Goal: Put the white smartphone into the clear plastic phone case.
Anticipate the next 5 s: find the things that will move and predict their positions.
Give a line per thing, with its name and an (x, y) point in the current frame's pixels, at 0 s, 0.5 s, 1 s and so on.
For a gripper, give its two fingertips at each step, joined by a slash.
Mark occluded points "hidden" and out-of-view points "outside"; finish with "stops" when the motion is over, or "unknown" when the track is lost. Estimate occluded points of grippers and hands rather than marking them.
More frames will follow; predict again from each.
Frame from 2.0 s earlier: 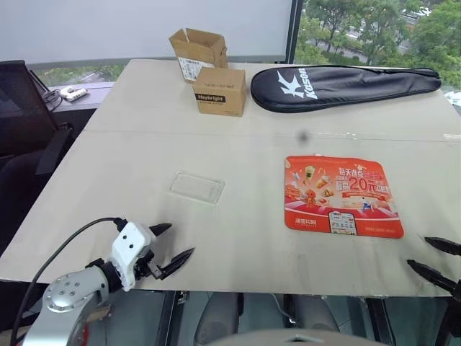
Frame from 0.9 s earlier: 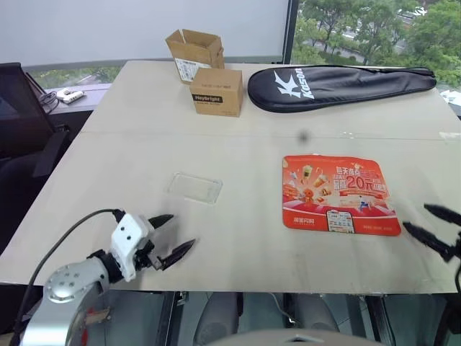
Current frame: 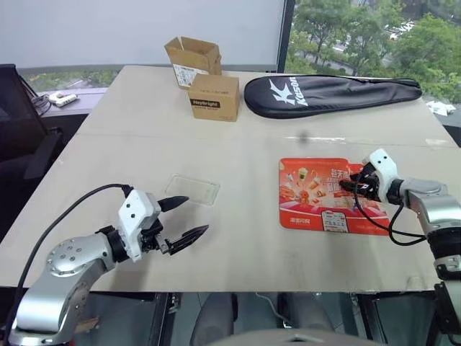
orange printed mouse pad: (335, 196) (333, 192) (337, 163) (406, 101) (424, 122) (424, 148) (426, 155) (425, 156) (430, 159) (424, 155) (421, 154)
clear plastic phone case: (192, 190) (189, 191) (186, 191) (186, 190) (186, 190) (187, 190) (188, 190) (185, 191) (237, 195) (280, 209) (276, 205)
left gripper: (189, 198)/(210, 225) (189, 197)/(208, 224) (189, 189)/(210, 216) (195, 171)/(218, 197) (192, 177)/(214, 202) (184, 186)/(206, 210) (186, 194)/(200, 212) (196, 200)/(197, 205) (246, 204)/(248, 209) (296, 219)/(297, 223) (264, 180)/(277, 210)
right gripper: (344, 180)/(339, 183) (344, 178)/(341, 180) (362, 148)/(360, 151) (424, 84)/(422, 88) (395, 106)/(389, 118) (346, 132)/(336, 154) (322, 159)/(311, 186) (314, 178)/(303, 212) (341, 183)/(329, 214) (367, 186)/(354, 218) (362, 165)/(343, 190)

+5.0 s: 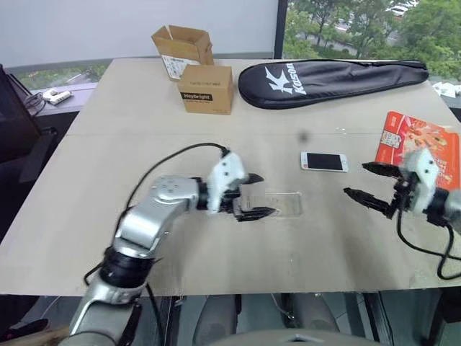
white smartphone: (324, 161) (329, 164) (326, 163) (323, 163) (318, 169) (309, 185) (303, 200) (301, 204) (299, 205) stops
left gripper: (264, 180)/(277, 210) (212, 170)/(230, 200) (217, 173)/(233, 203) (221, 175)/(237, 206) (231, 174)/(242, 199) (251, 170)/(254, 179) (269, 183)/(269, 186) (278, 201)/(278, 204) (280, 206)/(280, 209) (279, 208)/(279, 210) (275, 202)/(275, 205)
right gripper: (362, 165)/(343, 190) (337, 141)/(332, 159) (337, 149)/(330, 166) (337, 157)/(328, 174) (332, 164)/(326, 183) (322, 175)/(323, 199) (316, 186)/(320, 213) (314, 191)/(319, 217) (311, 191)/(316, 217) (309, 190)/(313, 216) (326, 185)/(328, 206)

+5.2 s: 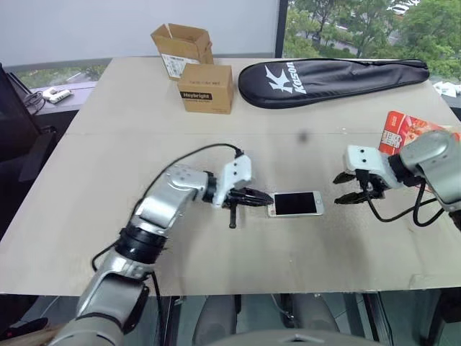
orange printed mouse pad: (421, 154) (427, 157) (434, 162) (432, 161) (431, 159) (429, 158) (425, 157) (422, 159) stops
clear plastic phone case: (276, 205) (280, 205) (285, 205) stops
white smartphone: (295, 203) (299, 203) (303, 203) (298, 202) (292, 202) (288, 201) (286, 201) stops
left gripper: (274, 200)/(274, 203) (258, 200)/(258, 203) (256, 204)/(256, 207) (259, 197)/(259, 200) (261, 190)/(261, 192) (267, 190)/(267, 193) (272, 198)/(272, 201) (272, 200)/(272, 203) (272, 201)/(272, 204) (271, 202)/(271, 205) (264, 196)/(264, 198)
right gripper: (333, 182)/(334, 202) (333, 196)/(333, 202) (331, 199)/(331, 202) (328, 191)/(328, 194) (325, 183)/(325, 186) (318, 180)/(318, 183) (309, 186)/(309, 189) (307, 195)/(307, 198) (306, 205)/(306, 208) (305, 212)/(305, 215) (308, 208)/(308, 211)

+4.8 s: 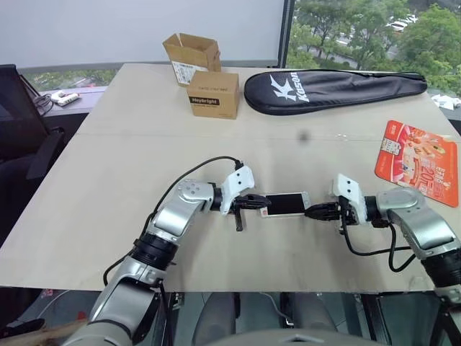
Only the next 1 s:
left gripper: (271, 202)/(271, 205) (254, 187)/(254, 189) (217, 206)/(217, 209)
right gripper: (304, 210)/(304, 214) (314, 203)/(314, 206) (352, 203)/(352, 206)

